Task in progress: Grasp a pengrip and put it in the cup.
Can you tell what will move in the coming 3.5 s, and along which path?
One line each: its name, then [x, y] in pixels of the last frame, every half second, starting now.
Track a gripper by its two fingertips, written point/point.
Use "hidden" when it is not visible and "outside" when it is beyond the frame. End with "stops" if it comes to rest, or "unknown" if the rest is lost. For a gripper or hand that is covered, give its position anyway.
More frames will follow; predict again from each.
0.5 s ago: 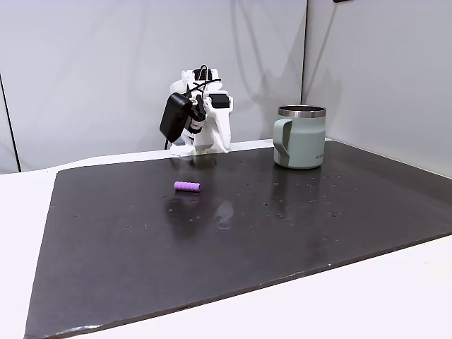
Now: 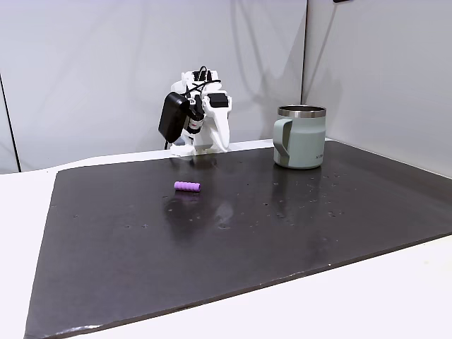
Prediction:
purple pen grip: [187, 186] [187, 186] [187, 186] [187, 186] [187, 186] [187, 186] [186, 176] [232, 107]
white robot gripper: [227, 148]/[225, 151] [215, 152]/[214, 153] [203, 156]/[202, 156] [191, 166]/[192, 162] [188, 191]/[189, 184] [187, 193]/[188, 188] [186, 179]/[186, 176] [233, 108]/[230, 107]

